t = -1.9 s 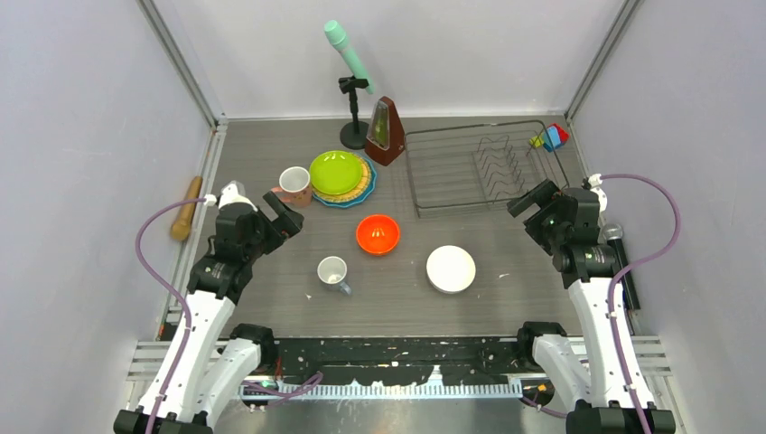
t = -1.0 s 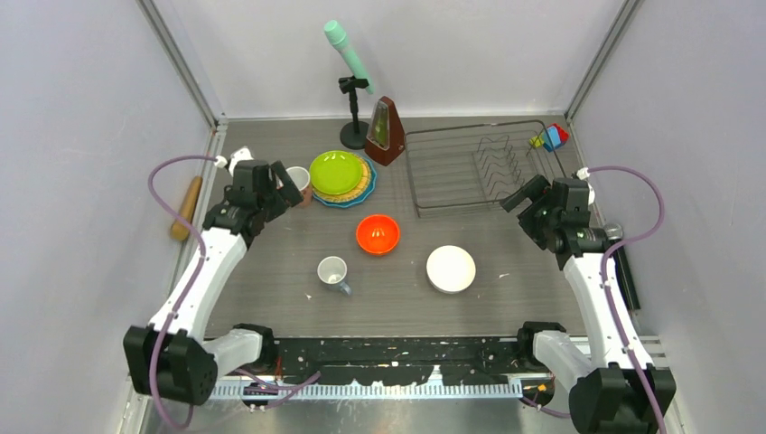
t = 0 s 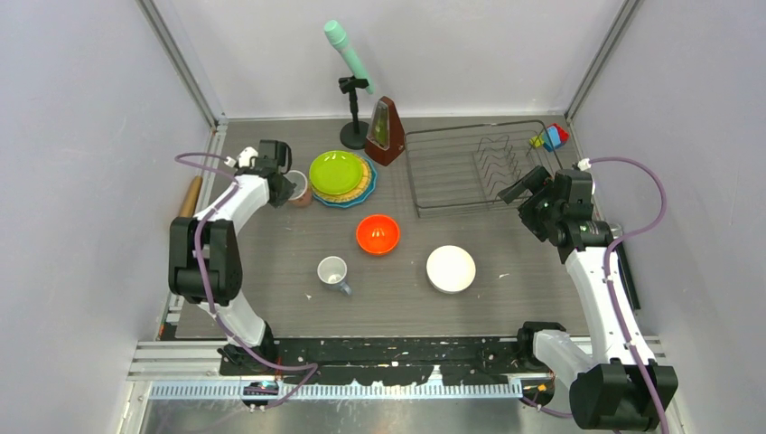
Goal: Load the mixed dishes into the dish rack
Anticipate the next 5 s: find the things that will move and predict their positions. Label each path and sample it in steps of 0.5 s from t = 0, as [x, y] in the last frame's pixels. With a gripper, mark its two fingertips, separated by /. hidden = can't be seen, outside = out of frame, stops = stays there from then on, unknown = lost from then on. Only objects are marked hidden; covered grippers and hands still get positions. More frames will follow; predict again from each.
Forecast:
pink mug: [296, 188] [263, 194] [259, 193] [259, 193] [259, 193] [259, 193] [259, 193] [259, 193] hidden [259, 193] [259, 193]
green plate: [336, 173] [336, 173] [336, 173] [336, 173] [336, 173] [336, 172] [335, 166] [348, 160] [381, 160] [412, 161] [433, 167]
robot's left gripper: [283, 198]/[284, 197] [251, 205]/[256, 200] [248, 199]/[265, 181] [282, 153]/[305, 142] [306, 157]/[323, 152] [314, 168]/[316, 167] [313, 160]/[314, 160] [323, 142]/[324, 142] [360, 150]/[361, 150] [394, 148]/[396, 149] [420, 153]/[421, 155]
robot's right gripper: [502, 194]/[524, 219] [501, 194]/[523, 219] [499, 189]/[522, 214] [488, 186]/[510, 210] [482, 181]/[503, 204] [468, 181]/[489, 201] [465, 180]/[486, 200] [443, 170]/[465, 187] [440, 137]/[459, 161] [446, 127]/[456, 160] [441, 132]/[445, 156]

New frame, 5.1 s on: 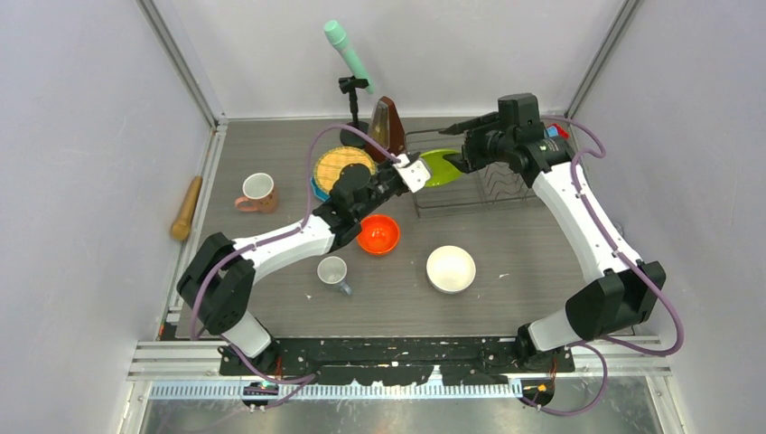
green plate: [437, 168] [438, 163] [447, 154] [469, 144] [486, 137] [493, 149] stops
robot's left gripper: [421, 154]/[422, 156] [426, 153]/[427, 155] [417, 152]/[438, 183] [387, 162]/[419, 181] [346, 177]/[381, 184] [324, 185]/[359, 183] [309, 195]/[341, 186] [300, 197]/[328, 183] [311, 192]/[331, 180] [318, 195]/[333, 182] [317, 190]/[330, 178]
robot's right gripper: [441, 133]/[444, 156] [443, 146]/[443, 148] [462, 133]/[462, 135] [495, 120]/[495, 122] [497, 127]/[497, 128] [500, 127]/[501, 140] [502, 104]/[504, 134] [500, 101]/[502, 131] [506, 93]/[507, 124] stops

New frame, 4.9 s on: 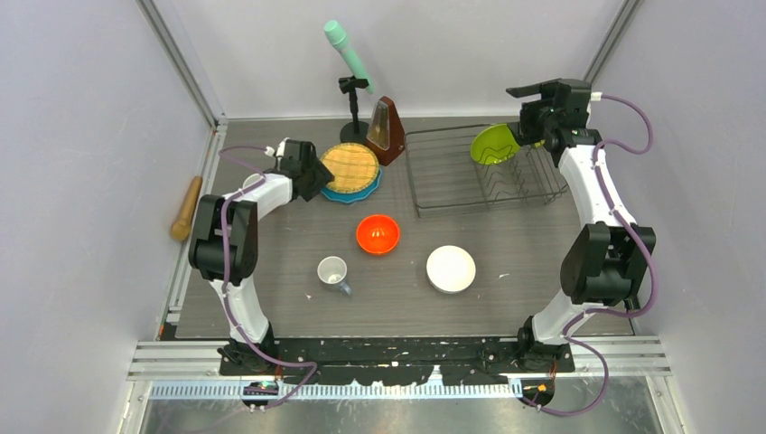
yellow woven-pattern plate: [349, 168] [349, 168] [349, 168] [351, 162] [344, 160] [333, 160] [365, 152] [388, 147] [390, 144] [393, 140] [462, 122]
robot's left gripper: [319, 190]/[331, 178] [316, 186]/[329, 174] [322, 187]/[334, 174] [329, 180]/[331, 177] [320, 171]/[321, 170] [309, 162]/[310, 162] [346, 150]/[348, 150] [367, 146]/[368, 148] [373, 151]/[374, 152] [361, 139]/[385, 160] [330, 149]/[364, 151]
robot's right gripper: [508, 92]/[509, 124] [506, 91]/[507, 123] [505, 91]/[507, 123] [505, 92]/[507, 124] [498, 95]/[500, 126] [456, 109]/[461, 141] [422, 111]/[428, 143] [400, 121]/[405, 147] [401, 130]/[401, 133] [411, 125]/[411, 126] [484, 105]/[484, 107]

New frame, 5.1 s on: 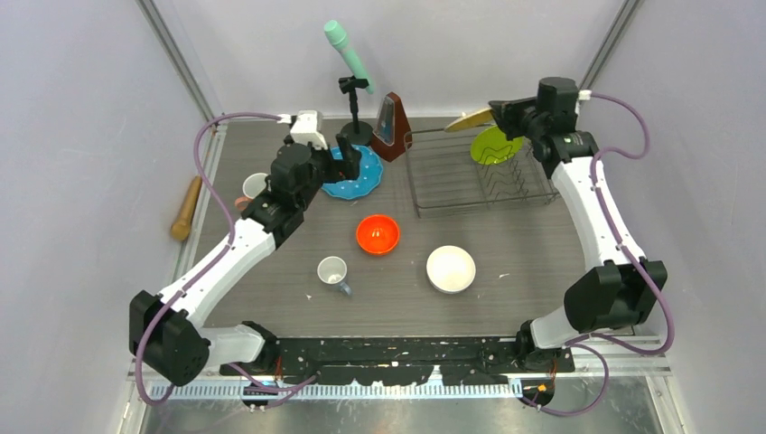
yellow woven-pattern plate: [470, 120] [493, 148] [494, 148] [495, 148] [496, 142] [497, 135] [498, 134] [495, 145] [496, 152] stops
robot's left gripper: [326, 152]/[359, 152] [316, 170]/[347, 163] [316, 173]/[346, 166] [316, 172]/[347, 167] [316, 172]/[347, 167] [317, 173]/[347, 167] [317, 175]/[347, 169] stops
robot's right gripper: [490, 106]/[490, 107] [512, 132]/[512, 134] [514, 133]/[514, 134] [512, 130]/[512, 131] [513, 126]/[513, 127] [517, 118]/[517, 120] [519, 115]/[519, 116] [513, 130]/[513, 131] [511, 125]/[511, 140] [510, 112]/[510, 138] [510, 108]/[510, 135]

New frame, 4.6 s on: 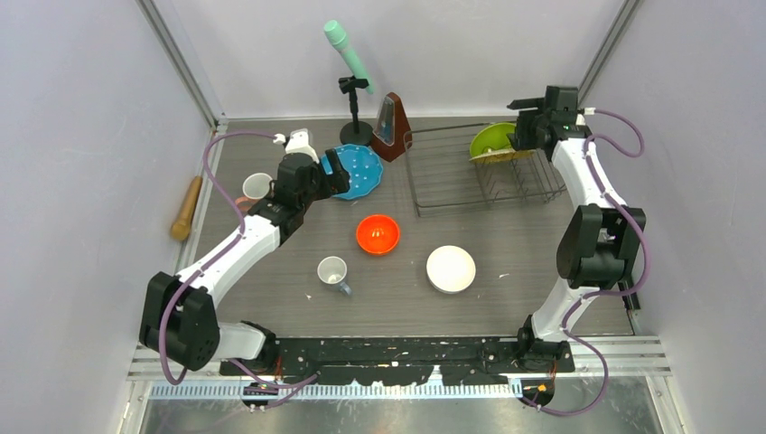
robot's left gripper: [317, 180]/[347, 174] [317, 181]/[347, 174] [318, 182]/[348, 174] [316, 181]/[346, 174] [314, 184]/[345, 176] [311, 187]/[341, 176] [311, 190]/[338, 171] [313, 197]/[334, 180] [318, 199]/[327, 189] [320, 188]/[321, 188] [323, 182]/[324, 182]
robot's right gripper: [510, 108]/[510, 134] [511, 111]/[511, 140] [517, 127]/[517, 159] [511, 123]/[512, 154] [505, 103]/[507, 133] [503, 99]/[506, 129] [500, 106]/[502, 138] [506, 99]/[507, 132] [507, 102]/[507, 135] [469, 110]/[473, 143] [396, 123]/[406, 152]

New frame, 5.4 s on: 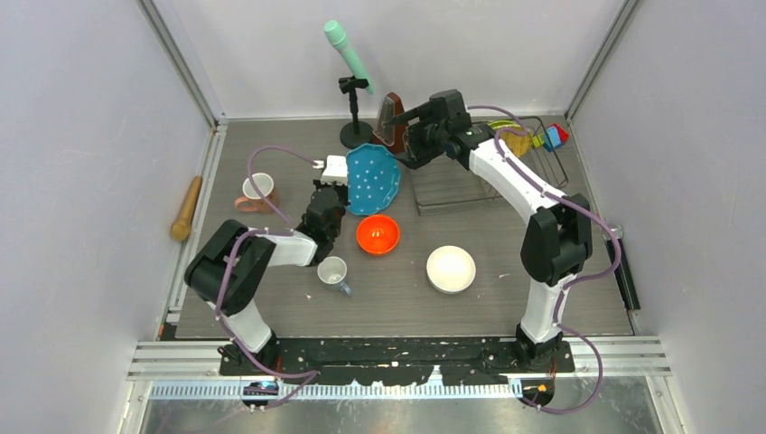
blue dotted plate: [371, 180] [376, 180] [379, 176] [377, 165] [381, 155] [403, 147] [472, 143] [509, 149] [506, 157] [509, 153] [511, 147]
robot's left gripper: [337, 173]/[338, 173] [349, 168]/[350, 168] [355, 166]/[356, 167] [359, 161]/[361, 162] [336, 132]/[364, 139] [326, 144]/[356, 147] [332, 155]/[368, 156] [340, 162]/[374, 163] stops
robot's right gripper: [384, 126]/[393, 156] [372, 130]/[381, 158] [374, 143]/[383, 166] [378, 147]/[378, 148] [379, 145]/[381, 150] [396, 111]/[398, 116] [469, 108]/[471, 115] [529, 127]/[531, 134] [522, 135]/[524, 142] [521, 133]/[523, 139] [526, 127]/[527, 133]

